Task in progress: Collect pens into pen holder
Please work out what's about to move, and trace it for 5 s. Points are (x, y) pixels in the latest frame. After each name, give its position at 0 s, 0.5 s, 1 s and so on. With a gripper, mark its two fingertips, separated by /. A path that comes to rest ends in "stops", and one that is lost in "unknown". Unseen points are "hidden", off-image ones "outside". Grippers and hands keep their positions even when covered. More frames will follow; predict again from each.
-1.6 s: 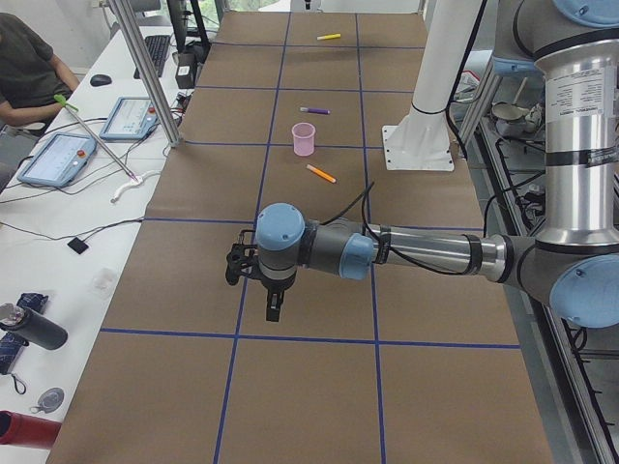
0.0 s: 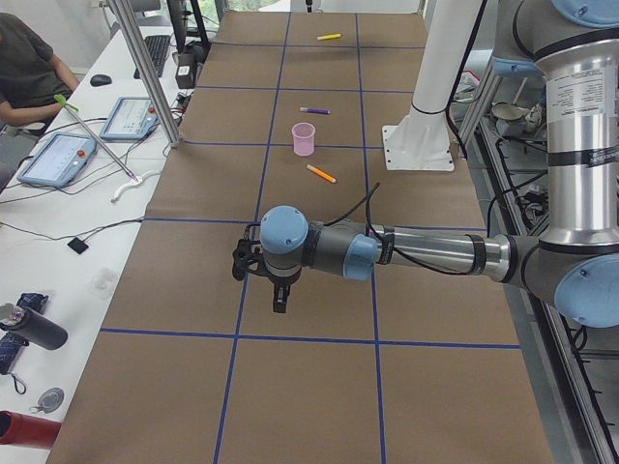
robot's right gripper: (310, 15)/(311, 8) (317, 20)/(313, 12) (322, 30)/(317, 22) (326, 36)/(322, 28) (326, 38)/(325, 31) (327, 40)/(326, 33) (326, 41)/(325, 36) stops

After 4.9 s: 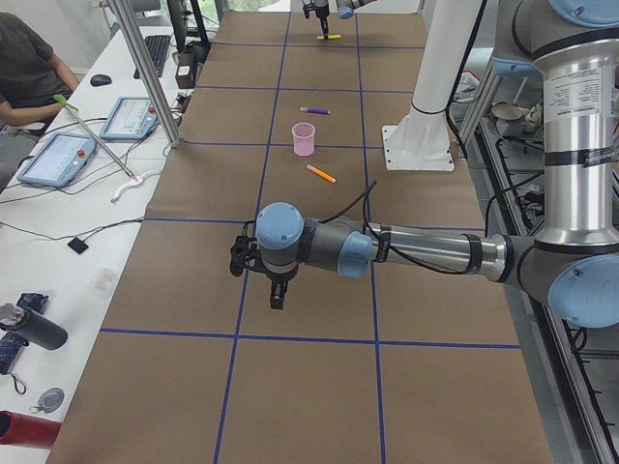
yellow pen: (329, 37) (318, 37) (307, 38) (297, 42) (292, 61) (288, 80) (288, 92) (289, 103) (292, 113) (296, 121) (301, 129)
robot's left gripper: (279, 301)/(285, 268) (279, 299)/(285, 266) (277, 279)/(285, 247) (265, 246)/(276, 217) (256, 241)/(268, 215) (249, 241)/(262, 217) (249, 241)/(263, 217) (249, 241)/(263, 217) (249, 241)/(262, 217) (249, 242)/(263, 219) (256, 247)/(270, 225)
robot's right gripper: (327, 41)/(327, 39) (324, 42)/(323, 40) (309, 38)/(309, 37) (292, 44)/(293, 43) (282, 66)/(283, 65) (283, 80)/(284, 79) (285, 94)/(286, 93) (281, 104)/(281, 102) (291, 114)/(291, 113) (294, 117)/(294, 114) (295, 110)/(295, 103)

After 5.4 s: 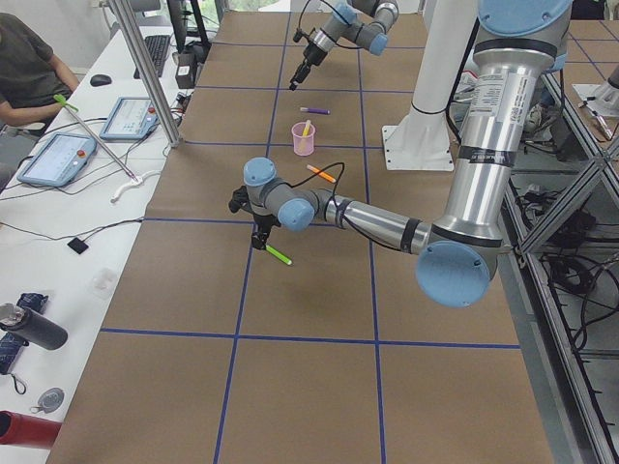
green pen: (276, 253) (276, 253) (276, 253) (276, 253) (276, 253) (275, 251) (274, 242) (273, 232) (276, 198) (280, 151) (285, 111)
robot's left gripper: (263, 249)/(277, 228) (269, 253)/(284, 234) (262, 250)/(278, 235) (262, 252)/(275, 240) (264, 254)/(274, 244) (266, 253)/(273, 246) (266, 254)/(273, 248) (267, 245)/(270, 242) (262, 183)/(264, 180) (269, 132)/(272, 129) (281, 106)/(284, 105)
robot's right gripper: (291, 92)/(292, 87) (289, 75)/(291, 71) (287, 60)/(291, 55) (289, 49)/(293, 45) (289, 47)/(294, 43) (288, 47)/(293, 43) (288, 47)/(293, 42) (286, 45)/(291, 41) (284, 49)/(288, 44) (286, 61)/(291, 56) (286, 67)/(291, 61)

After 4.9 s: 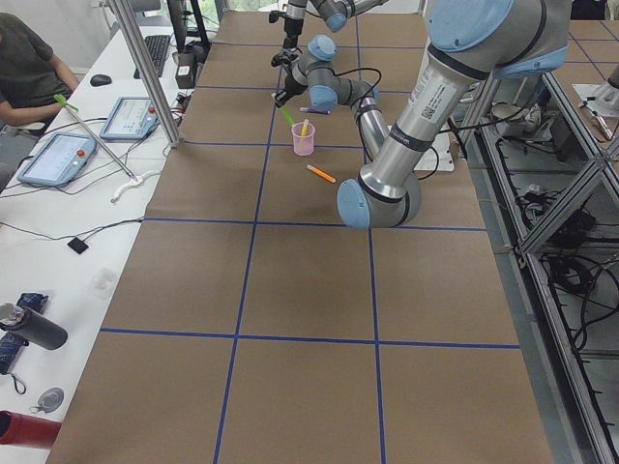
green pen: (284, 110) (291, 114) (298, 118) (300, 126) (302, 133) stops
robot's left gripper: (278, 107)/(281, 105) (291, 111)/(294, 109) (292, 115)/(294, 113) (291, 120)/(293, 118) (288, 123)/(295, 115) (280, 122)/(289, 105) (283, 125)/(289, 105) (286, 124)/(292, 103) (286, 126)/(291, 105) (287, 129)/(292, 109) (287, 131)/(292, 111)
robot's right gripper: (286, 66)/(291, 61) (285, 68)/(291, 63) (286, 68)/(291, 63) (288, 72)/(293, 66) (296, 83)/(301, 77) (298, 102)/(305, 95) (300, 110)/(307, 101) (304, 113)/(310, 104) (310, 115)/(314, 109) stops

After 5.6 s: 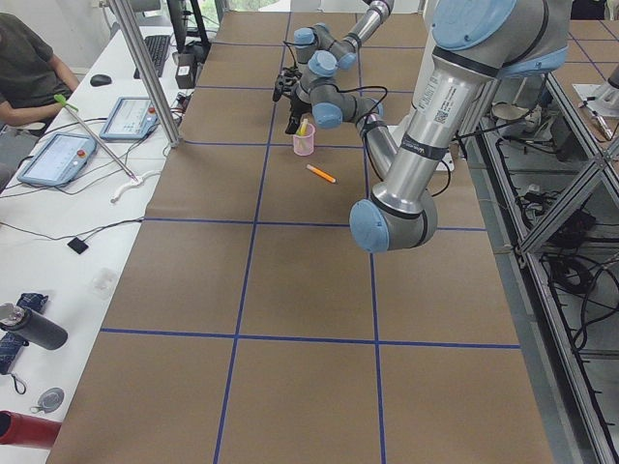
purple pen: hidden hidden hidden (288, 101) (290, 105) (293, 109) (295, 113) hidden hidden hidden hidden
robot's left gripper: (287, 133)/(292, 113) (289, 135)/(294, 115) (294, 150)/(300, 131) (295, 162)/(303, 143) (294, 165)/(302, 146) (294, 167)/(302, 148) (294, 169)/(302, 151) (294, 170)/(302, 152) (299, 168)/(307, 152) (300, 171)/(312, 157) (302, 171)/(312, 161)
robot's right gripper: (313, 114)/(314, 112) (305, 106)/(306, 104) (290, 99)/(291, 98) (286, 103)/(287, 102) (293, 109)/(294, 108) (297, 116)/(298, 114) (293, 116)/(294, 114) (295, 118)/(296, 114) (297, 107)/(300, 99) (289, 86)/(292, 79) (286, 72)/(289, 64)

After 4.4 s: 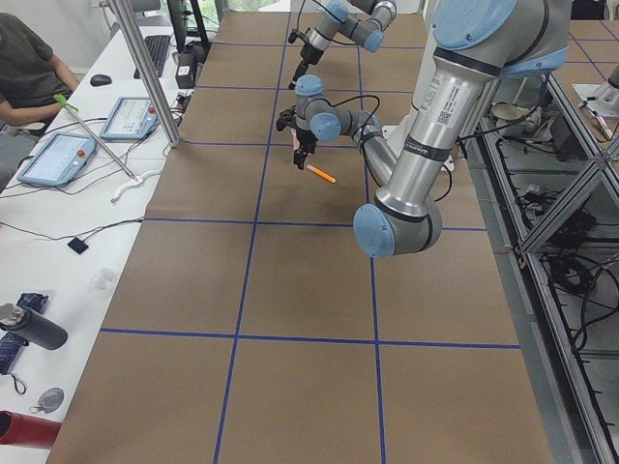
orange pen: (321, 174) (321, 174) (321, 174) (321, 174) (321, 174) (321, 174) (321, 174) (321, 174) (318, 170) (311, 157) (303, 145)
robot's left gripper: (301, 169)/(311, 154) (299, 172)/(311, 160) (304, 171)/(316, 159) (311, 175)/(322, 163) (313, 176)/(322, 167) (313, 176)/(321, 169) (313, 177)/(321, 170) (314, 176)/(320, 170) (316, 174)/(318, 172) (306, 160)/(308, 158) (297, 146)/(300, 143)
robot's right gripper: (291, 92)/(294, 85) (286, 75)/(289, 67) (287, 66)/(290, 58) (285, 60)/(287, 53) (284, 58)/(286, 50) stops

